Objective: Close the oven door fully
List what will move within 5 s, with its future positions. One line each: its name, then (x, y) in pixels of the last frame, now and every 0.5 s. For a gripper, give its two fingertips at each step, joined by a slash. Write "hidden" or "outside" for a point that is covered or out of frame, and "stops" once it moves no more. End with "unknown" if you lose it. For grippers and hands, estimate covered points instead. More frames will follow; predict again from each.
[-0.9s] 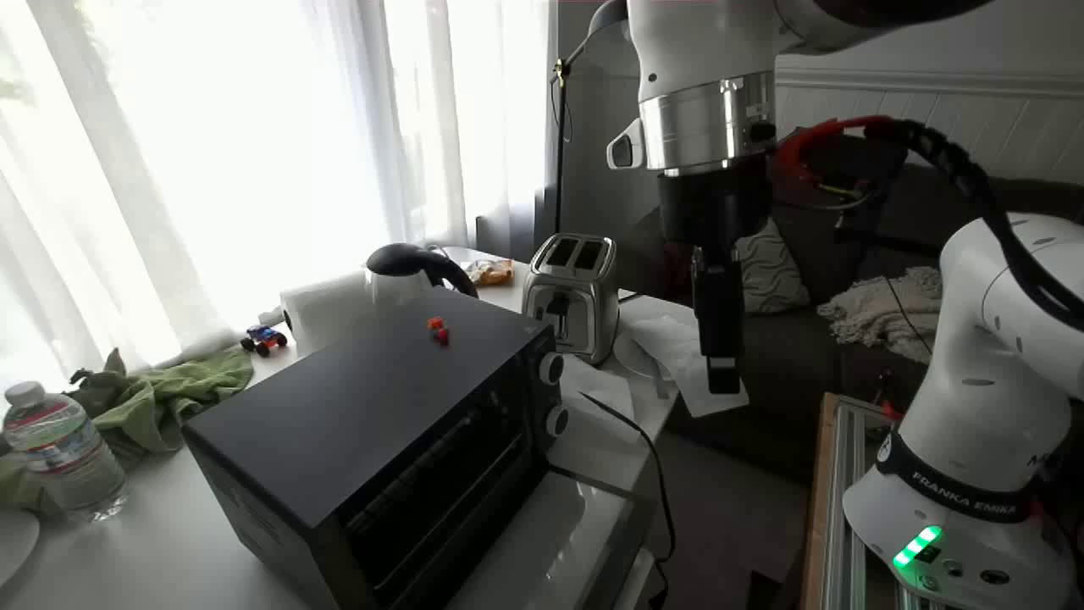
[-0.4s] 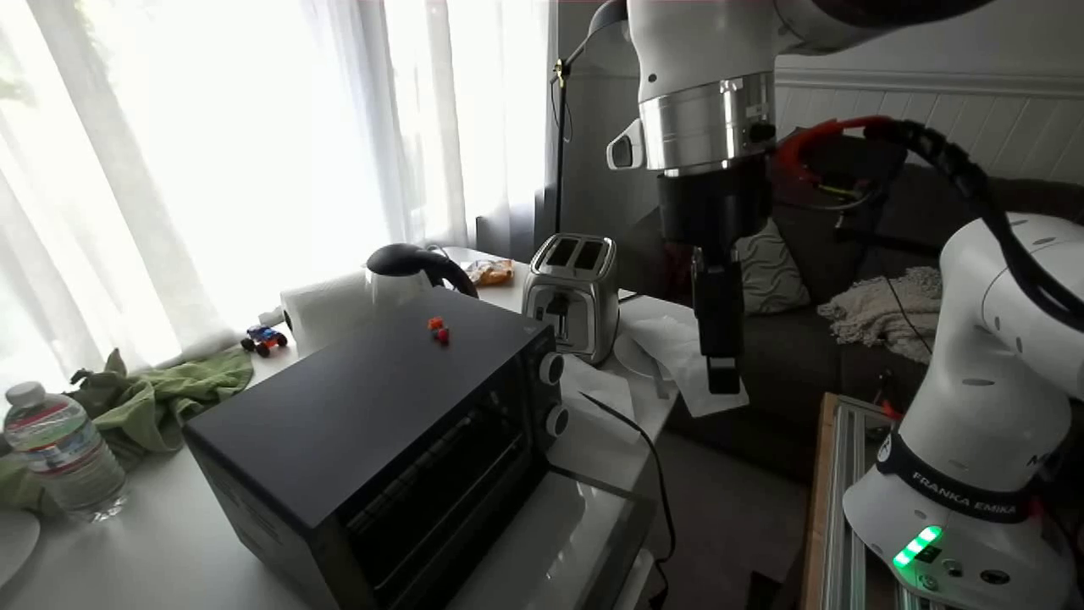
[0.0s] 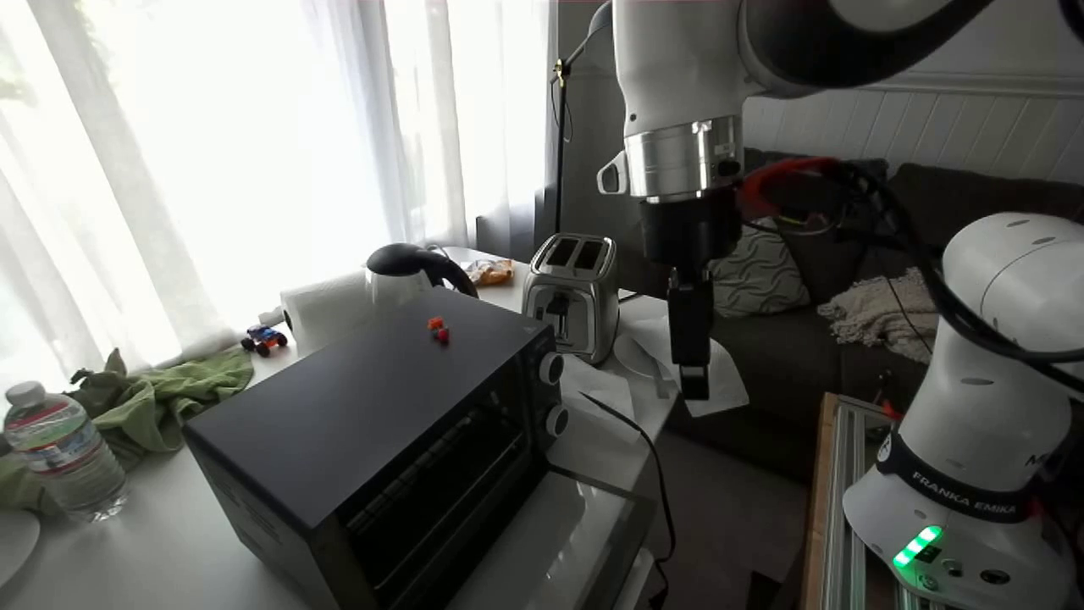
glass oven door with white handle: (549, 569) (549, 569) (549, 569) (549, 569) (549, 569) (549, 569) (549, 569) (546, 563) (543, 557) (541, 553) (530, 544)
gripper: (699, 349)/(695, 393) (650, 373)/(660, 406) (640, 396)/(656, 416) (637, 403)/(650, 423) (640, 415)/(652, 433) (631, 460)/(646, 470) (604, 490)/(617, 487) (600, 505)/(602, 488) (592, 507)/(588, 473) (591, 498)/(586, 457) (597, 472)/(597, 429)

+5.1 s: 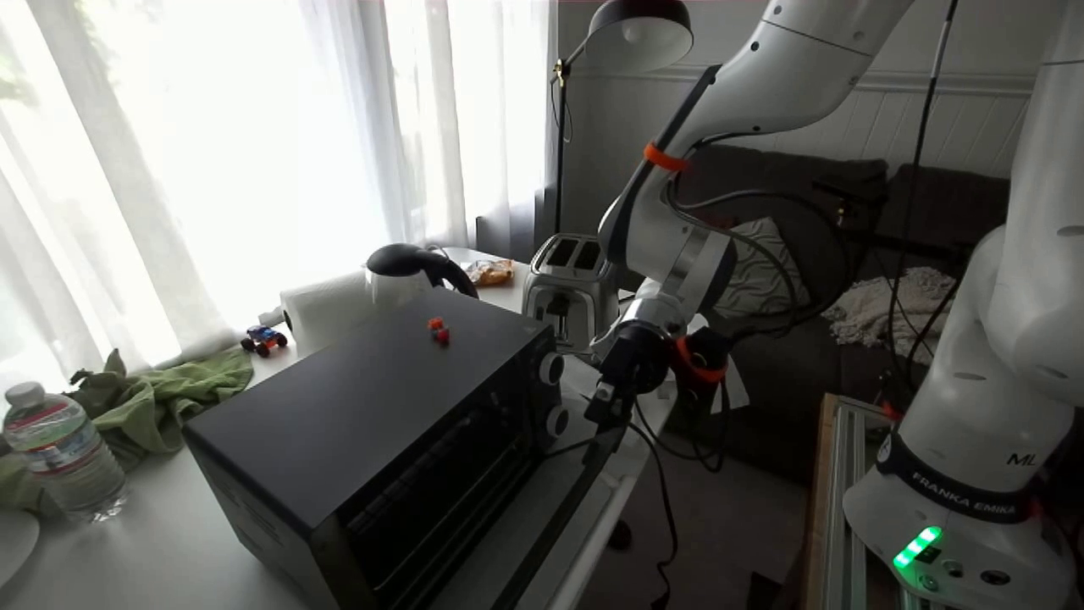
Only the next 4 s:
glass oven door with white handle: (528, 542) (516, 533) (503, 524) (475, 503) (454, 486) stops
gripper: (597, 470)/(598, 426) (596, 452)/(602, 405) (593, 429)/(602, 376) (586, 398)/(598, 345) (580, 394)/(584, 353) (570, 378)/(554, 359) (587, 383)/(564, 392) (599, 375)/(584, 401) (593, 362)/(585, 391)

